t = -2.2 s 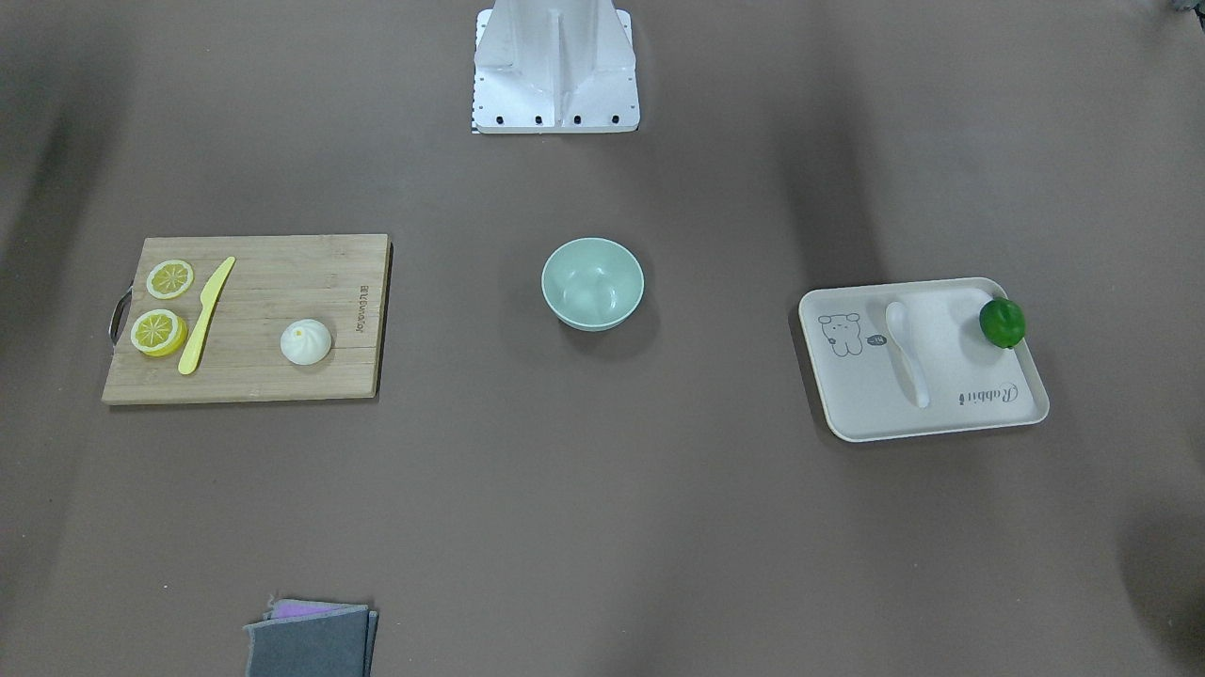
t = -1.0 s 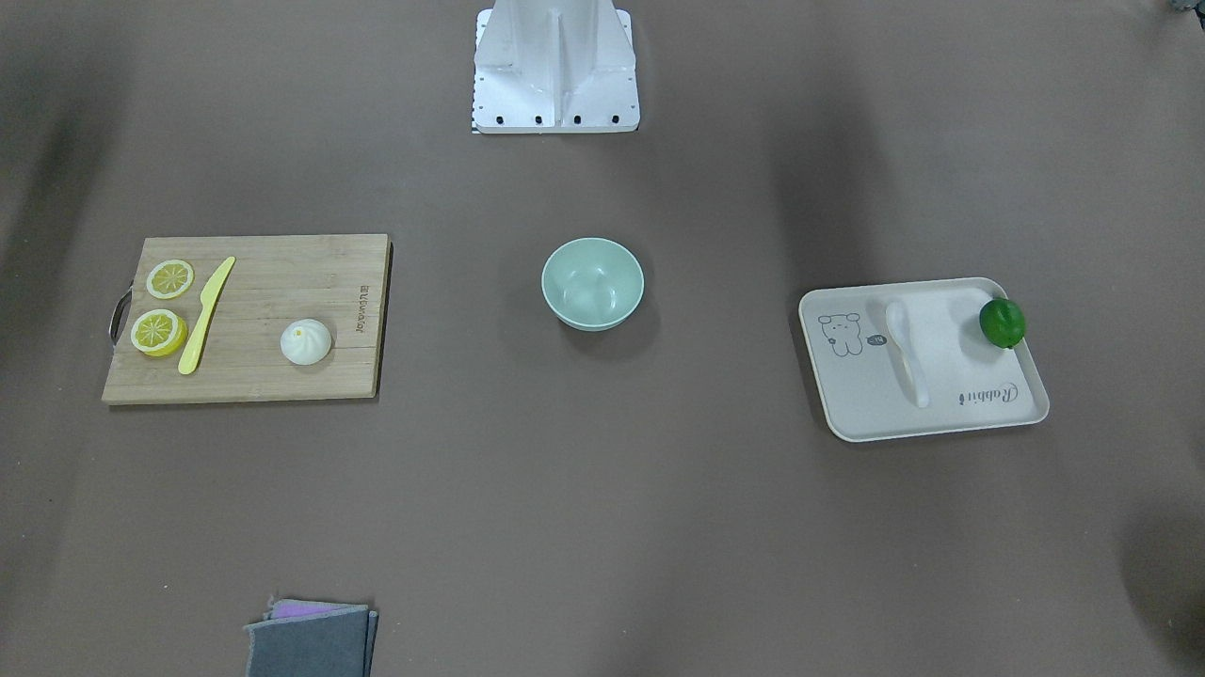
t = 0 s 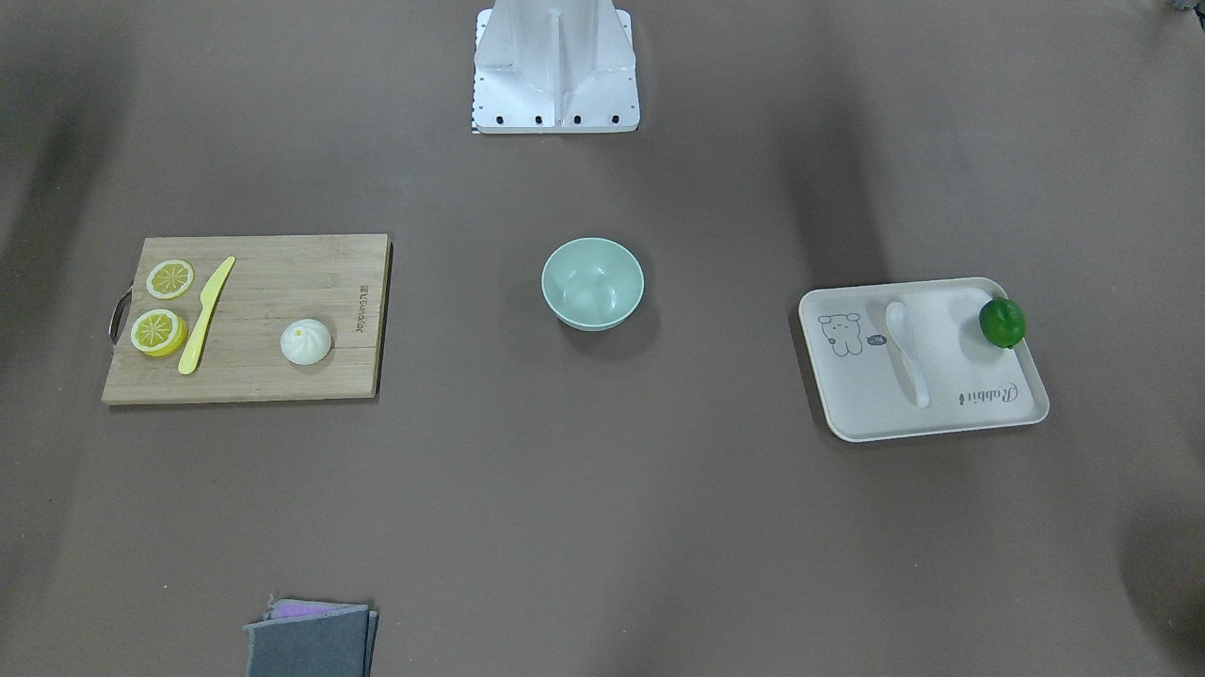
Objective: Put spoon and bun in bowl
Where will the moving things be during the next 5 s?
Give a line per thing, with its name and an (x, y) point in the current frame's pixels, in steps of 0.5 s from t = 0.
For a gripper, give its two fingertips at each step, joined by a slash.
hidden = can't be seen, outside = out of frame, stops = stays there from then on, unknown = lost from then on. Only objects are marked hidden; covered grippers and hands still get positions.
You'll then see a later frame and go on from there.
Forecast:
white spoon: (906, 350) (906, 350) (906, 350) (906, 350) (906, 350) (906, 350) (902, 350) (874, 350) (846, 350) (803, 345) (730, 330)
robot's left gripper: outside outside outside outside/(1167, 216) (1071, 284)/(1008, 284) (958, 333)/(903, 338) (928, 352)/(882, 357) (907, 360)/(899, 361) (882, 360)/(878, 361) (774, 337)/(769, 337) (647, 298)/(642, 298)
robot's right gripper: outside outside outside outside outside (23, 244)/outside (41, 246)/outside (45, 247)/outside (45, 251)/outside (98, 277)/(24, 297) (212, 298)/(141, 318)

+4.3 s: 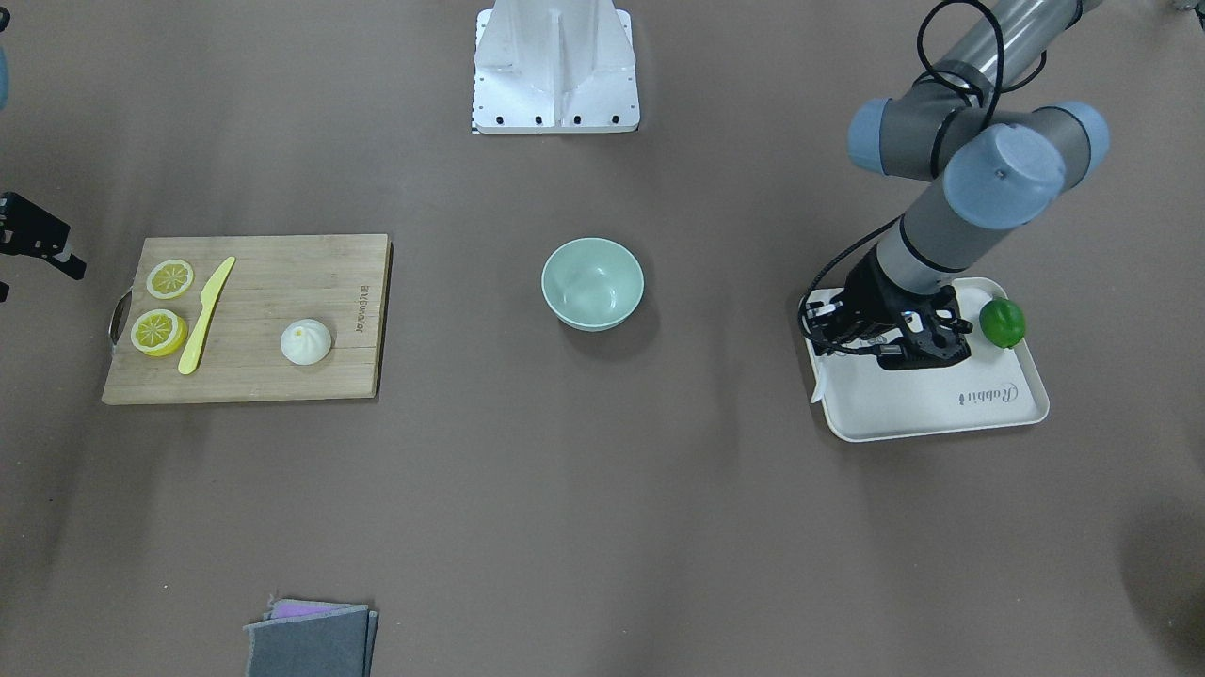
white spoon: (827, 350) (753, 335) (680, 319) (606, 304) (596, 306) stops
white bun: (305, 340) (305, 340) (305, 340) (305, 340) (305, 340) (347, 330) (427, 309) (506, 288) (543, 278) (580, 268) (589, 265)
robot's left gripper: (825, 349)/(820, 350) (674, 306)/(669, 306) (617, 292)/(612, 292) (600, 299)/(596, 299) (604, 302)/(589, 302) (631, 297)/(569, 299) (681, 303)/(617, 302) (876, 315)/(811, 308) (955, 316)/(890, 308) (956, 317)/(891, 308) (1021, 320)/(952, 311)
robot's right gripper: (68, 269)/outside (178, 291)/(106, 311) (260, 309)/(191, 328) (307, 313)/(241, 332) (319, 337)/(259, 352) (308, 343)/(289, 349) (358, 325)/(345, 328) (525, 285)/(515, 287) (600, 270)/(581, 273) (565, 271)/(506, 278) (395, 281)/(323, 289)

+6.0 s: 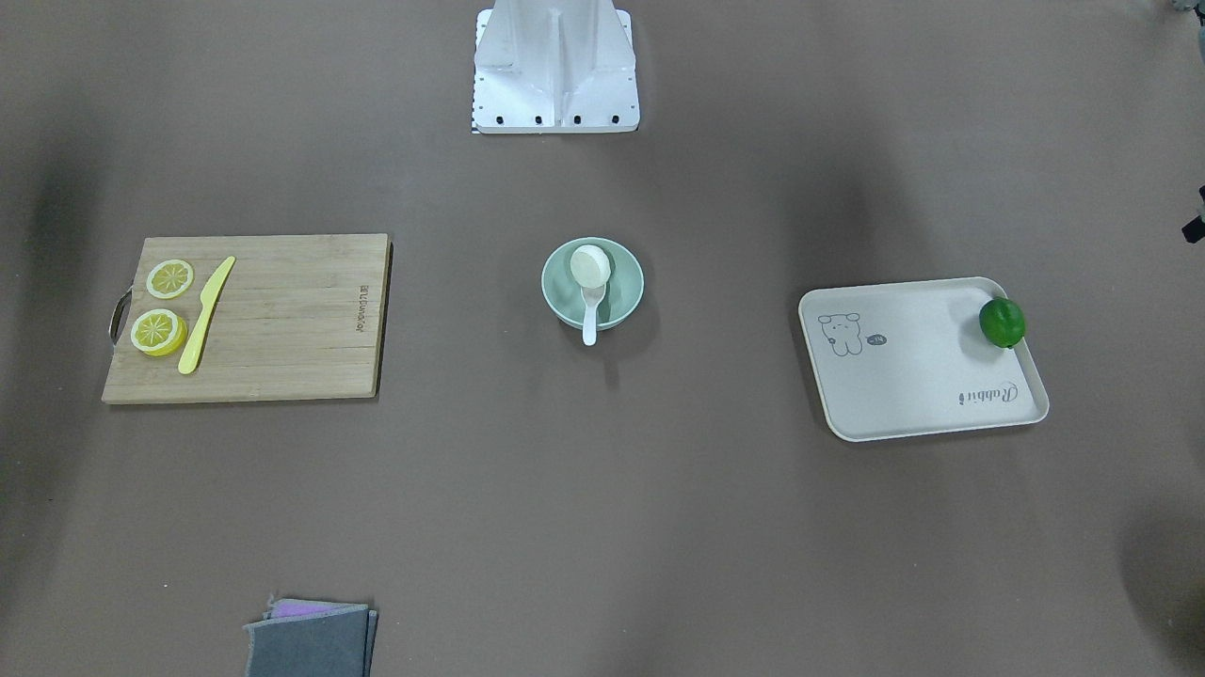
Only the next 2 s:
robot's left gripper: outside/(1193, 236) outside outside stops

